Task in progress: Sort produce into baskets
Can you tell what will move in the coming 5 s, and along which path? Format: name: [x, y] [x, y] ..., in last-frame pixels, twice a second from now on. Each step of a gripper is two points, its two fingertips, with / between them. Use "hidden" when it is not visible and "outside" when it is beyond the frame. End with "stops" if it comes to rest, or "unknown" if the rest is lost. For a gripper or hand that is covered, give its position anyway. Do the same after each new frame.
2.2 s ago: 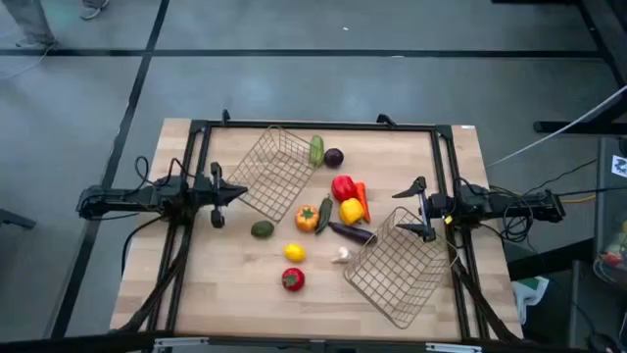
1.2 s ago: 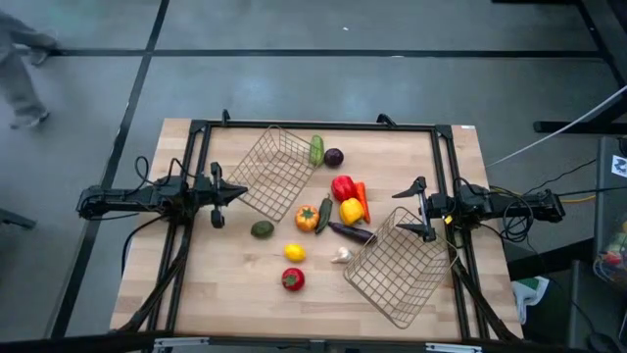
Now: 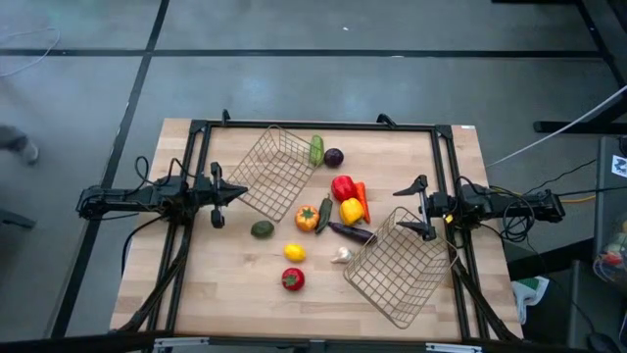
robot's right gripper: [396, 222]/[393, 195] [397, 222]/[393, 195] [399, 223]/[392, 199] [405, 206]/[397, 187] [401, 185]/[400, 168] [371, 165]/[388, 151] [341, 175]/[358, 162] [336, 181]/[355, 171] [335, 187]/[354, 177] [333, 193]/[351, 183] [335, 192]/[349, 182]

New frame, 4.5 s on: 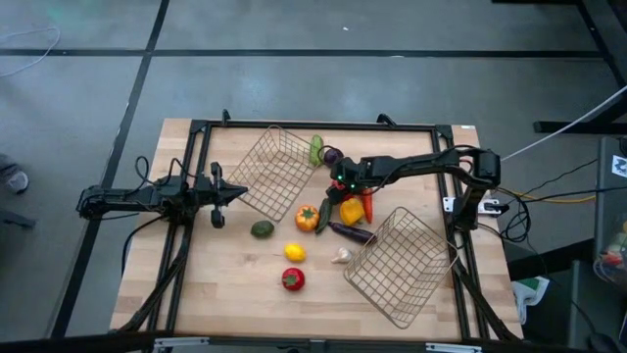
red bell pepper: [344, 188] [344, 187] [348, 185] [363, 202] [390, 237] [404, 246] [403, 245] [402, 244] [400, 244] [402, 251] [404, 256]
robot's right gripper: [333, 193]/[351, 183] [335, 192]/[349, 182] [339, 189]/[351, 179] [353, 208]/[361, 193] [391, 259]/[393, 237] [400, 257]/[405, 236] [399, 252]/[405, 232] [396, 252]/[402, 231] [396, 253]/[403, 230] [400, 259]/[406, 236] [397, 266]/[398, 240]

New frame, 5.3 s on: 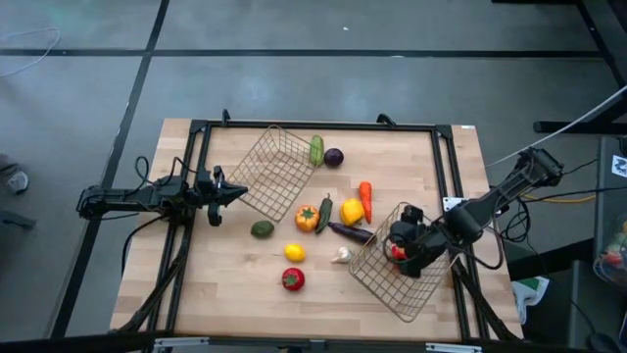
robot's right gripper: [388, 258]/[391, 231] [370, 226]/[380, 202] [355, 198]/[372, 184] [346, 210]/[363, 195] [344, 214]/[363, 202] [340, 215]/[359, 203] [335, 214]/[354, 204] [337, 219]/[356, 207] [340, 219]/[353, 210] [343, 216]/[354, 202] [373, 232]/[379, 213]

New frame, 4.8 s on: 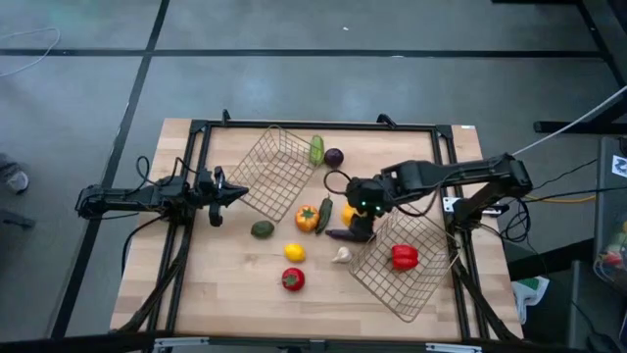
robot's left gripper: [248, 191]/[248, 191] [248, 191]/[248, 191] [248, 191]/[248, 191] [248, 191]/[248, 191] [248, 191]/[248, 191] [248, 191]/[248, 191] [248, 191]/[248, 191] [246, 187]/[246, 187] [246, 189]/[246, 189] [263, 190]/[262, 197] [291, 207]/[288, 223]
robot's right gripper: [354, 224]/[362, 208] [396, 237]/[399, 216] [406, 241]/[408, 221] [401, 246]/[403, 223] [401, 247]/[403, 225] [402, 250]/[404, 225] stops

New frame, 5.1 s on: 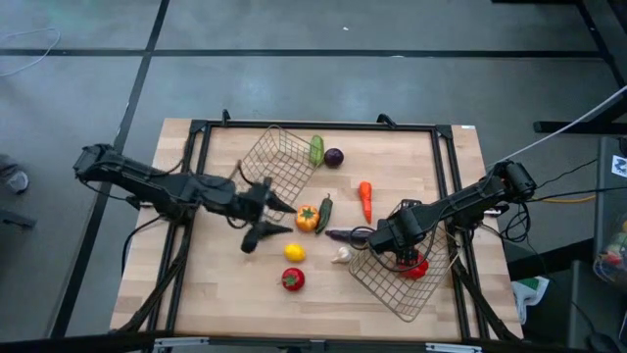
yellow lemon: [294, 253] [294, 253] [294, 253] [294, 253] [294, 253] [294, 253] [294, 253] [296, 252] [297, 252] [308, 248] [332, 217]
robot's left gripper: [297, 214]/[293, 231] [306, 239]/[302, 255] [302, 247]/[298, 263] [297, 244]/[294, 259] [298, 243]/[294, 258] [299, 244]/[294, 259] [298, 246]/[292, 261] [299, 245]/[293, 259] [298, 248]/[294, 258] [308, 245]/[304, 256] [333, 215]/[332, 227]
robot's right gripper: [406, 248]/[408, 223] [406, 248]/[409, 223] [406, 248]/[408, 224] [404, 249]/[406, 224] [404, 249]/[406, 224] [404, 249]/[406, 224] [404, 249]/[406, 224] [404, 249]/[406, 224] [408, 249]/[410, 224] [406, 236]/[409, 211] [404, 223]/[408, 198]

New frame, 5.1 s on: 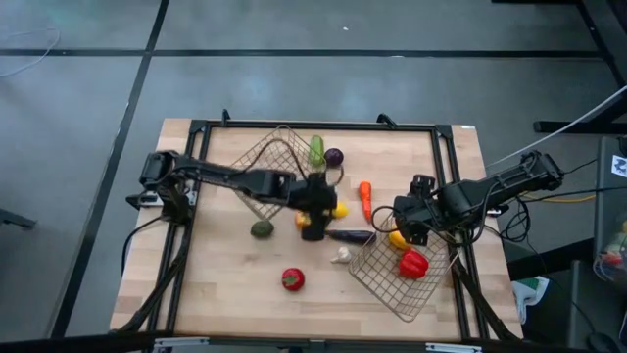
yellow lemon: [337, 210] [317, 170] [300, 168] [290, 175] [287, 180] [290, 180] stops
robot's left gripper: [336, 203]/[336, 215] [316, 159]/[319, 171] [294, 162]/[298, 172] [292, 169]/[296, 179] [292, 170]/[296, 183] [291, 169]/[295, 182] [288, 163]/[293, 177] stops
robot's right gripper: [404, 222]/[407, 197] [403, 217]/[405, 192] [392, 200]/[395, 175] [379, 185]/[386, 161] [370, 183]/[378, 161] [364, 184]/[375, 165] [362, 176]/[377, 161] [359, 186]/[374, 171] [360, 192]/[373, 177] [362, 192]/[372, 180] [364, 190]/[370, 182]

